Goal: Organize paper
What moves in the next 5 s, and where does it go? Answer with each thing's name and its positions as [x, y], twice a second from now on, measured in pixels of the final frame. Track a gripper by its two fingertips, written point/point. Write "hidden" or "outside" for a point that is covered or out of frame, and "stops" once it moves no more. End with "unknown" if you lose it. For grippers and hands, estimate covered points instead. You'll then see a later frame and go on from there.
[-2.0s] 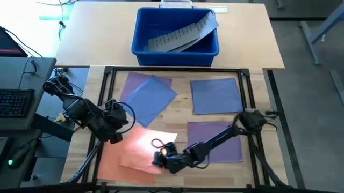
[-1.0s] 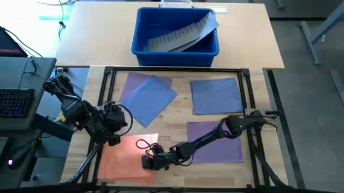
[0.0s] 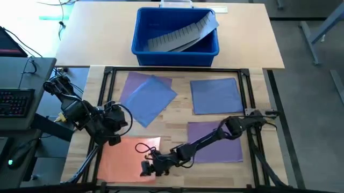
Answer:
orange paper sheet: [129, 159] [130, 159] [129, 158] [129, 158] [128, 157] [128, 158] [128, 159] [129, 160] [136, 161] [148, 150] [148, 146]
orange paper sheet: [128, 159] [128, 159] [128, 159] [128, 159] [128, 159] [128, 159] [128, 159] [129, 160] [136, 161] [148, 150] [148, 146]
left gripper: [113, 141]/[116, 139] [113, 141]/[116, 139] [113, 141]/[116, 139] [113, 141]/[116, 139] [113, 141]/[115, 140] [113, 142]/[115, 140] [114, 146]/[116, 145] [121, 163]/[123, 161] [132, 165]/[135, 164] [144, 153]/[147, 152] [145, 147]/[147, 146]
right gripper: [140, 174]/[141, 176] [143, 175]/[144, 177] [142, 173]/[144, 175] [141, 173]/[142, 175] [139, 173]/[141, 175] [141, 179]/[143, 181] [148, 179]/[151, 181] [171, 158]/[175, 165] [182, 159]/[186, 165] [185, 159]/[189, 166] [183, 153]/[187, 160]

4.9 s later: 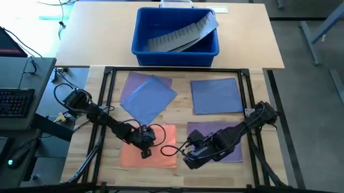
left gripper: [145, 149]/[148, 148] [143, 138]/[146, 136] [142, 120]/[145, 119] [142, 112]/[144, 111] [140, 114]/[143, 112] stops
right gripper: [184, 158]/[188, 165] [177, 132]/[183, 142] [175, 100]/[180, 109] [174, 89]/[178, 95] [171, 95]/[174, 100] [168, 102]/[170, 104] [169, 101]/[172, 104] [172, 95]/[177, 100] [173, 94]/[178, 100] [169, 98]/[173, 104] [165, 101]/[167, 104]

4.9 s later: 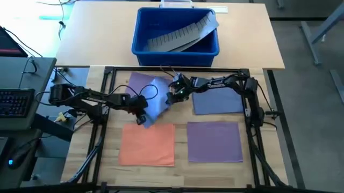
blue paper sheet: [152, 102] [153, 100] [152, 100] [152, 99] [154, 100] [174, 97] [193, 94] [213, 92] [214, 95] [215, 97] [216, 98]
left gripper: [140, 116]/[142, 115] [140, 116]/[142, 115] [140, 116]/[142, 115] [140, 116]/[142, 115] [140, 116]/[142, 115] [143, 113]/[145, 111] [145, 109]/[148, 107] [148, 105]/[150, 103] stops
right gripper: [166, 102]/[168, 105] [163, 100]/[164, 101] [162, 94]/[163, 96] [163, 91]/[164, 93] [162, 94]/[163, 95] [182, 93]/[184, 95] [203, 92]/[204, 94] [223, 91]/[225, 93] [224, 97]/[226, 99] stops

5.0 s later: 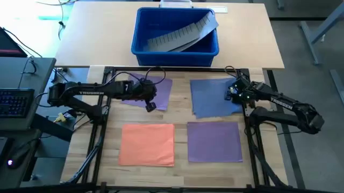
left gripper: [149, 105]/[152, 103] [150, 106]/[152, 104] [150, 106]/[152, 105] [150, 106]/[152, 105] [150, 106]/[152, 105] [150, 106]/[152, 105] [149, 103]/[151, 102] [146, 98]/[148, 96] [142, 97]/[144, 95] [141, 97]/[143, 96] [143, 99]/[145, 98]
right gripper: [224, 98]/[226, 100] [224, 97]/[225, 99] [224, 97]/[225, 98] [224, 98]/[226, 99] [225, 98]/[228, 101] [227, 97]/[231, 101] [226, 90]/[230, 96] [210, 86]/[214, 94] [180, 92]/[184, 100] [167, 95]/[171, 102] [165, 97]/[168, 102]

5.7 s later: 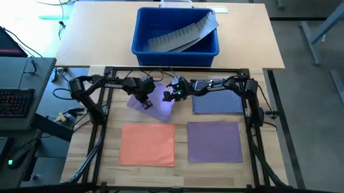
purple paper sheet: [154, 99] [153, 101] [183, 108] [216, 137] [213, 138] [212, 140] stops
left gripper: [146, 102]/[148, 101] [146, 102]/[148, 100] [142, 83]/[144, 81] [140, 83]/[142, 81] [144, 85]/[146, 84] stops
right gripper: [162, 99]/[164, 101] [164, 101]/[166, 103] [193, 100]/[194, 103] [223, 118]/[224, 121] [221, 123]/[223, 125] [221, 125]/[223, 127] [221, 126]/[222, 128] [220, 128]/[222, 130] [219, 131]/[221, 133] stops

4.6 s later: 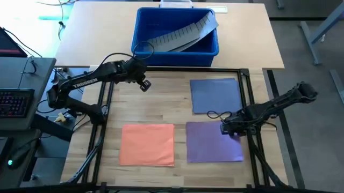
left gripper: [144, 86]/[146, 84] [144, 86]/[146, 84] [144, 86]/[146, 84] [144, 86]/[146, 84] [141, 82]/[143, 81] [134, 80]/[135, 78] [129, 87]/[130, 85] [132, 91]/[133, 89] [135, 97]/[136, 96] [136, 103]/[137, 102] [137, 107]/[137, 105]
right gripper: [221, 132]/[223, 134] [221, 132]/[223, 134] [221, 131]/[223, 133] [223, 129]/[226, 134] [224, 121]/[227, 126] [222, 104]/[224, 107] [217, 90]/[218, 93] [216, 94]/[216, 96] [215, 97]/[215, 99] stops

